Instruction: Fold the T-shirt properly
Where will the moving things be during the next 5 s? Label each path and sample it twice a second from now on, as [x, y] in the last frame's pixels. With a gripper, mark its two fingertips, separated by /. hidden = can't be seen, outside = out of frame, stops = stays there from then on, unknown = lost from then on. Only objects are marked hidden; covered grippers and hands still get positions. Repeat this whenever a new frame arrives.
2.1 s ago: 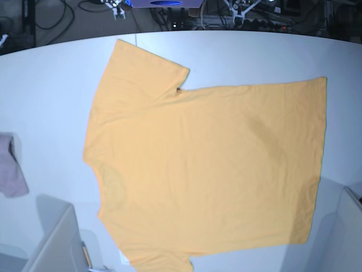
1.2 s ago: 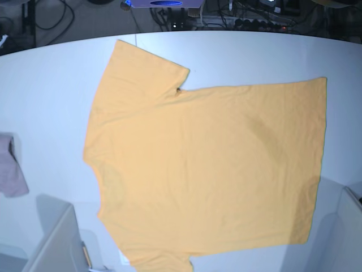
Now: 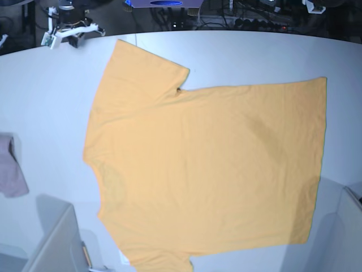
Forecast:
yellow T-shirt: [198, 162] [198, 162] [198, 162] [198, 162] [198, 162] [198, 162] [198, 162] [200, 158] [202, 151] [206, 156] [209, 164]
robot's left gripper: [300, 28]/[300, 28] [341, 51]/[316, 59] [352, 73]/[333, 83] [341, 74]/[323, 85] [334, 78]/[318, 92] [324, 84]/[313, 98] [313, 90]/[313, 91] [315, 83]/[315, 83] [317, 74]/[317, 74] [321, 97]/[321, 97] [326, 117]/[326, 117]
robot's right gripper: [73, 48]/[73, 48] [97, 83]/[89, 75] [115, 81]/[107, 73] [111, 76]/[111, 76] [109, 77]/[109, 77] [109, 79]/[109, 79] [109, 79]/[109, 79] [108, 68]/[108, 68] [108, 71]/[107, 71] [114, 105]/[113, 105] [113, 139]/[113, 139]

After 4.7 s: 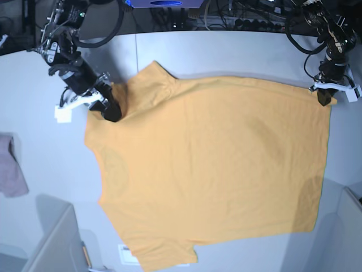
yellow T-shirt: [208, 159] [209, 167] [210, 175] [210, 179] [210, 181] stops
robot's left gripper: [322, 104]/[322, 104] [324, 120]/[324, 120] [323, 132]/[323, 132] [321, 141]/[321, 141] [321, 145]/[321, 145] [319, 151]/[318, 151] [319, 152]/[319, 152] [324, 150]/[315, 156] [354, 160]/[338, 173] [350, 98]/[339, 113] [332, 110]/[322, 124]
robot's right gripper: [112, 120]/[112, 120] [115, 146]/[115, 145] [114, 159]/[114, 159] [114, 172]/[114, 171] [125, 177]/[124, 176] [116, 176]/[116, 175] [124, 179]/[124, 179] [124, 181]/[119, 174] [87, 177]/[83, 167] [96, 131]/[91, 115] [96, 131]/[91, 116]

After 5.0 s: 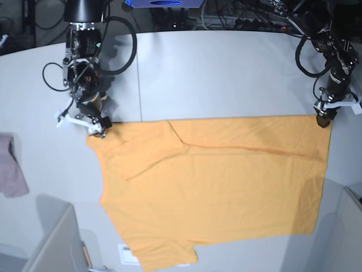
yellow T-shirt: [209, 182] [209, 182] [209, 182] [211, 179] [212, 175] [211, 154] [208, 134] [210, 121] [211, 114] stops
robot's left gripper: [332, 110]/[322, 124] [332, 120]/[324, 135] [326, 125]/[325, 125] [335, 143]/[335, 144] [342, 143]/[342, 144] [339, 100]/[338, 101] [333, 77]/[333, 78] [336, 58]/[336, 58] [340, 56]/[339, 56] [340, 55]/[339, 56] outside/[351, 60]
robot's right gripper: [96, 131]/[91, 116] [94, 138]/[89, 123] [91, 131]/[90, 128] [91, 141]/[91, 140] [88, 149]/[88, 149] [85, 98]/[84, 97] [83, 68]/[83, 68] [81, 62]/[80, 61] [82, 56]/[82, 56] [82, 54]/[82, 53] [67, 61]/[62, 46]

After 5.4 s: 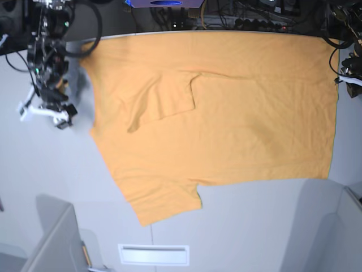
mauve cloth: [1, 206] [2, 196] [3, 201] stops
robot's left gripper: [357, 92]/[351, 95] [348, 102]/[348, 102] [349, 102]/[349, 102] [349, 102]/[349, 102] [355, 102]/[355, 102] [361, 152]/[339, 162] [338, 151]/[315, 160] [338, 154]/[315, 165] [327, 160]/[313, 167] [317, 161]/[317, 161] [320, 162]/[319, 162]
robot's right gripper: [60, 126]/[52, 111] [89, 183]/[81, 170] [116, 193]/[105, 183] [128, 193]/[116, 185] [115, 187]/[115, 187] [117, 187]/[117, 187] [116, 187]/[116, 187] [115, 188]/[115, 187] [115, 187]/[115, 187] [117, 196]/[117, 196] [114, 191]/[114, 191]

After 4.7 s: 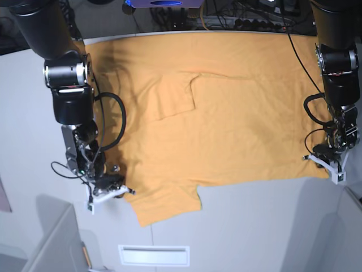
yellow T-shirt: [209, 113] [209, 112] [208, 110] [208, 103] [210, 98] [210, 94] [210, 90] [210, 85] [209, 83] [208, 82] [207, 79]
robot's left gripper: [317, 165]/[317, 165] [317, 168]/[316, 168] [329, 161]/[329, 162] [334, 150]/[333, 150] [341, 146]/[340, 146] [340, 141]/[339, 141] [340, 140]/[339, 140] [338, 126]/[337, 126] [344, 114]/[343, 114] [342, 108]/[342, 108] [346, 101]/[345, 101]
robot's right gripper: [119, 198]/[119, 198] [112, 185]/[112, 185] [113, 187]/[113, 186] [104, 177]/[104, 177] [101, 169]/[101, 169] [101, 150]/[101, 150] [93, 144]/[93, 144] [93, 126]/[93, 126] [92, 114]/[92, 114] [94, 102]/[94, 102] [96, 90]/[96, 90]

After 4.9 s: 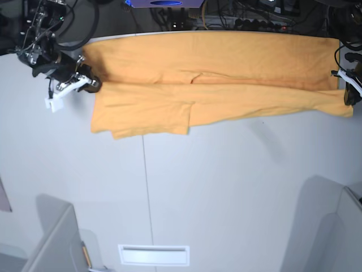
yellow T-shirt: [207, 79] [207, 78] [206, 77] [205, 75] [205, 75] [205, 75] [203, 98] [201, 116] stops
mauve cloth: [4, 199] [4, 199] [4, 199] [4, 199] [4, 199] [4, 199] [4, 199] [4, 199] [4, 199] [4, 195] [4, 189]
robot's left gripper: [346, 103]/[346, 103] [347, 99]/[346, 98] [343, 87]/[342, 87] [342, 78]/[341, 78] [352, 91]/[330, 87] [321, 80]/[321, 80] [313, 122]/[312, 122] [342, 122]/[342, 122] [353, 103]/[331, 108] [336, 108]/[318, 113] [323, 110]/[322, 111]
robot's right gripper: [95, 93]/[95, 93] [82, 95]/[82, 95] [95, 82]/[95, 82] [92, 79]/[91, 79] [100, 86]/[94, 83] [113, 87]/[113, 87] [108, 126]/[108, 126] [113, 136]/[113, 136] [120, 135]/[120, 135] [121, 134]/[121, 134] [120, 131]/[120, 131]

